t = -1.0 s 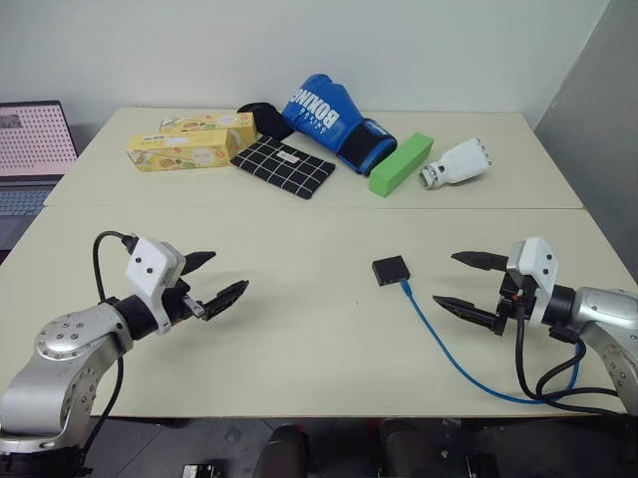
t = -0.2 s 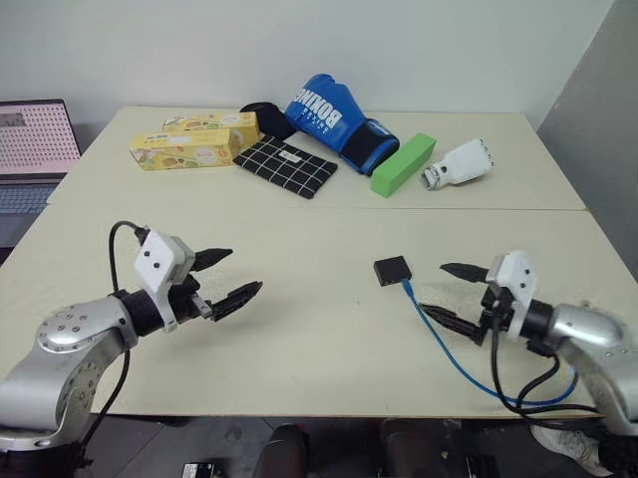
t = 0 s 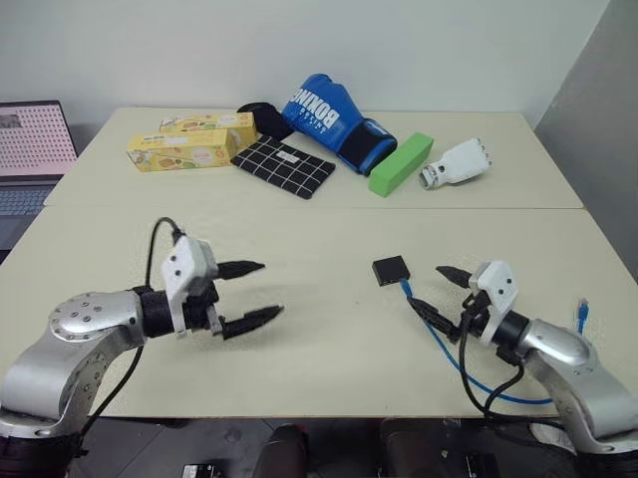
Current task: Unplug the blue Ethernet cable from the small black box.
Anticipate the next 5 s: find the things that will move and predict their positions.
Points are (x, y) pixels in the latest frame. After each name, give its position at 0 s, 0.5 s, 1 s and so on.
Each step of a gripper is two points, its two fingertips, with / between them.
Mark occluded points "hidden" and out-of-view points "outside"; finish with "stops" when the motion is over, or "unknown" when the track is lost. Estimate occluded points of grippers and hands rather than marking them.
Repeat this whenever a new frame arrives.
small black box: (391, 271) (391, 271) (384, 268) (353, 256) (311, 292) (309, 293) (307, 293) (310, 296) (313, 299) stops
blue Ethernet cable: (497, 393) (497, 393) (497, 387) (493, 356) (469, 329) (466, 325) (462, 324) (468, 327) (474, 330) stops
left gripper: (265, 266)/(284, 308) (291, 268)/(300, 316) (291, 267)/(303, 310) (293, 271)/(307, 300) (304, 269)/(314, 291) (308, 276)/(311, 286) (306, 278)/(309, 287) (310, 281)/(312, 292) (314, 284)/(316, 297) (313, 284)/(315, 299) (311, 286)/(313, 301)
right gripper: (436, 268)/(407, 297) (417, 282)/(389, 299) (406, 277)/(392, 284) (377, 255)/(374, 261) (333, 271)/(335, 280) (329, 270)/(332, 280) (332, 264)/(336, 287) (334, 271)/(335, 293) (337, 277)/(333, 298) (335, 289)/(333, 296) (334, 288)/(332, 299)

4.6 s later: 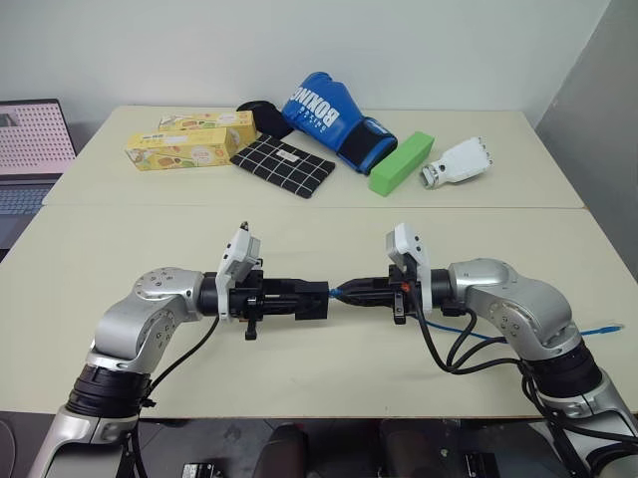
small black box: (312, 300) (310, 303) (308, 306) (309, 305) (310, 303) (310, 306) (301, 308) (278, 307) (278, 292) (233, 239) (226, 241)
blue Ethernet cable: (476, 334) (474, 334) (473, 334) (473, 334) (474, 334) (474, 334) (479, 333) (487, 332) (489, 331) stops
left gripper: (313, 284)/(315, 299) (311, 287)/(313, 302) (308, 289)/(310, 305) (310, 289)/(312, 305) (311, 287)/(313, 303) (311, 289)/(313, 305) (301, 292)/(306, 308) (277, 292)/(287, 306) (275, 279)/(285, 291) (228, 234)/(243, 242) (216, 242)/(242, 249)
right gripper: (335, 289)/(333, 296) (334, 288)/(331, 300) (332, 288)/(329, 304) (329, 289)/(326, 306) (327, 292)/(324, 308) (327, 296)/(325, 308) (339, 285)/(337, 292) (366, 248)/(364, 252) (377, 236)/(367, 252) (357, 241)/(349, 281) (348, 242)/(340, 282)

